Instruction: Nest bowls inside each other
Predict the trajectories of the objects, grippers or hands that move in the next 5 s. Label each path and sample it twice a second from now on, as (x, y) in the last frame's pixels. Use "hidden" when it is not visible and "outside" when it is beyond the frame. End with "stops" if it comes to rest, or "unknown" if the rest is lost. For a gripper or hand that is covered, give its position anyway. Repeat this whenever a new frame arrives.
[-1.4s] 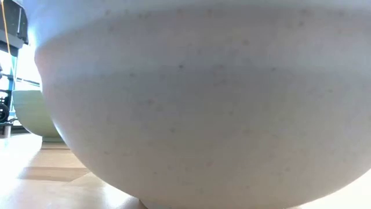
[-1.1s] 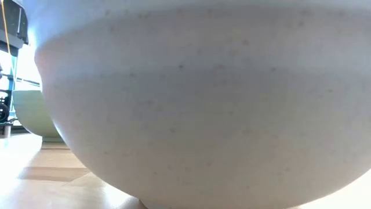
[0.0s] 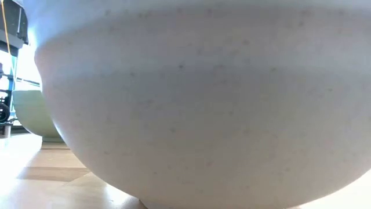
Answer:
green bowl: (59, 114) (59, 114) (56, 114) (51, 109) hidden hidden hidden hidden hidden hidden hidden

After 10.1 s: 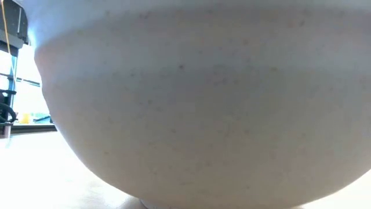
pink bowl: hidden hidden hidden hidden hidden hidden hidden (5, 67) (14, 46) hidden hidden

